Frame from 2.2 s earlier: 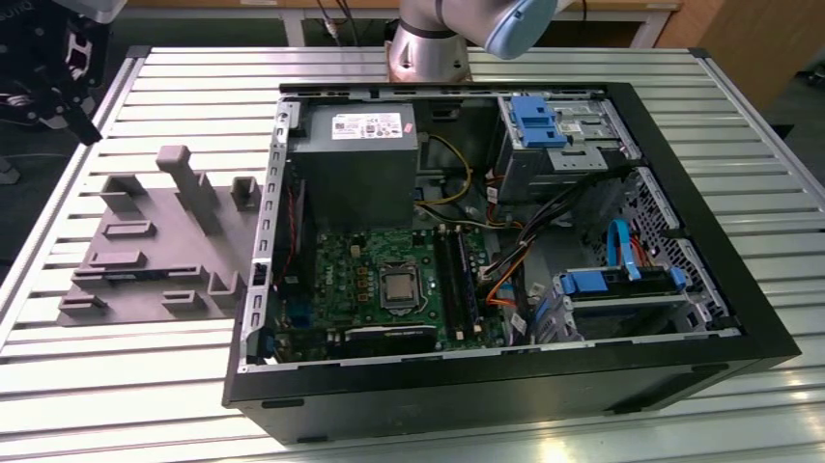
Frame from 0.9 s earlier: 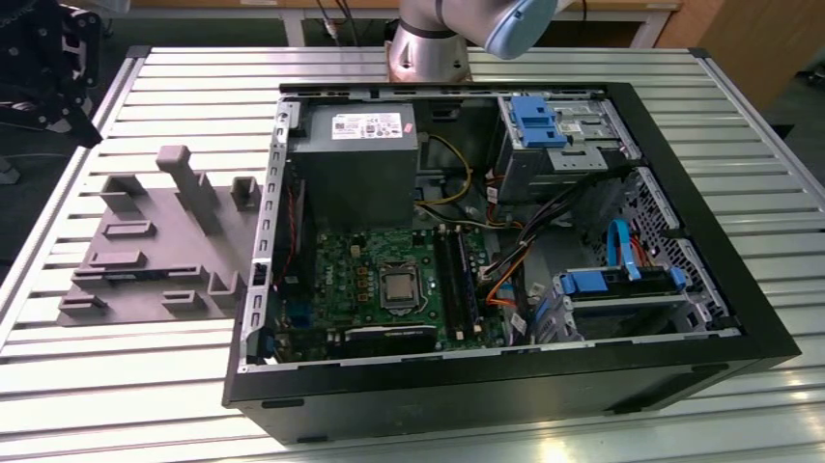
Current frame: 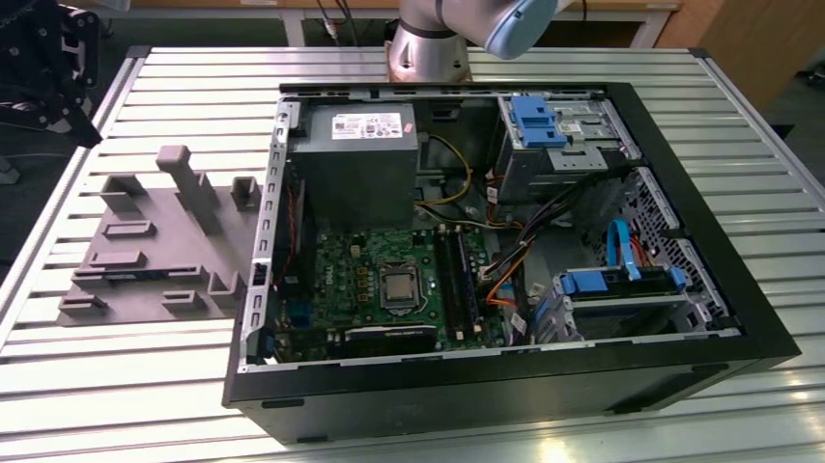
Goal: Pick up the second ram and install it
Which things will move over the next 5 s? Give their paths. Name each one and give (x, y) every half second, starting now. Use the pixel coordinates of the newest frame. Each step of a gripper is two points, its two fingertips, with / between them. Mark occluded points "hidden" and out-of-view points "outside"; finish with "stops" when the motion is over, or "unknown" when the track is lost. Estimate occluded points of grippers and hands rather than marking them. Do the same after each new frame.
gripper: (94, 151)/(93, 151) (94, 151)/(93, 151) (94, 151)/(93, 151) (94, 151)/(93, 151) (93, 151)/(93, 152) (93, 154)/(92, 155) (94, 158)/(94, 158) (84, 162)/(83, 163) stops

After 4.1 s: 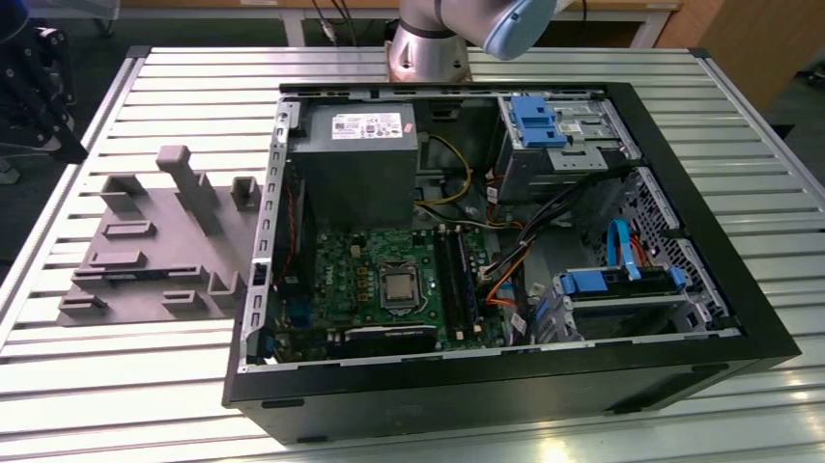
gripper: (79, 167)/(79, 167) (80, 167)/(79, 168) (80, 167)/(79, 168) (80, 168)/(79, 168) (85, 166)/(78, 179) (90, 171)/(79, 193) (92, 181)/(83, 202) (95, 188)/(86, 209) (93, 188)/(84, 210) (97, 195)/(88, 216) (98, 192)/(87, 220)

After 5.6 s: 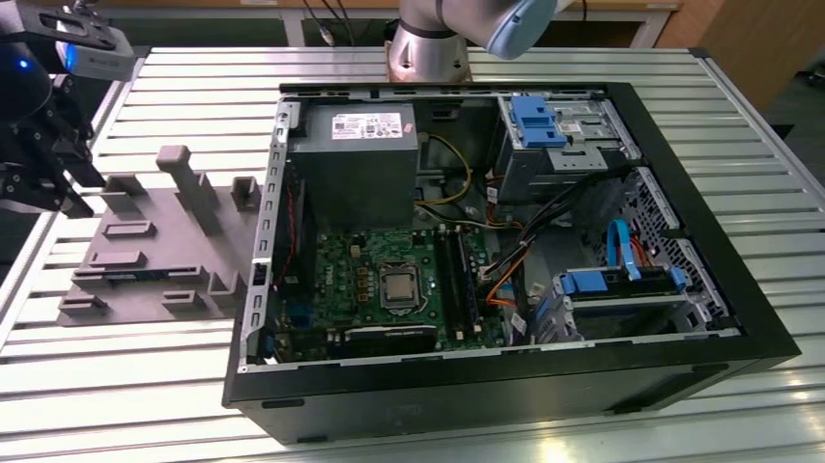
gripper: (99, 193)/(88, 221) (101, 196)/(90, 224) (106, 201)/(95, 229) (109, 206)/(99, 233) (110, 206)/(99, 234) (110, 206)/(99, 234) (111, 208)/(100, 235) (112, 215)/(102, 243) (114, 226)/(104, 253) (117, 235)/(107, 263) (119, 237)/(109, 265)

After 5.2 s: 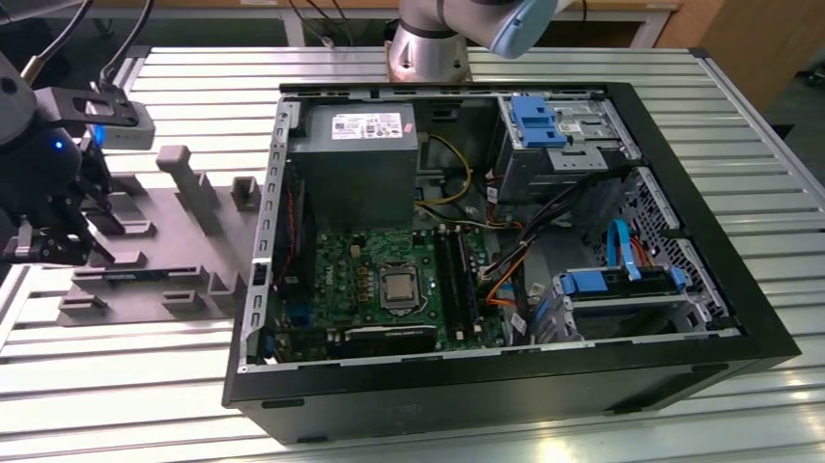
gripper: (119, 238)/(110, 266) (119, 243)/(110, 270) (120, 247)/(112, 274) (123, 250)/(115, 277) (125, 253)/(117, 280) (129, 257)/(121, 283) (133, 261)/(125, 287) (134, 263)/(127, 289) (136, 262)/(129, 288) (137, 265)/(130, 291) (138, 269)/(132, 291)

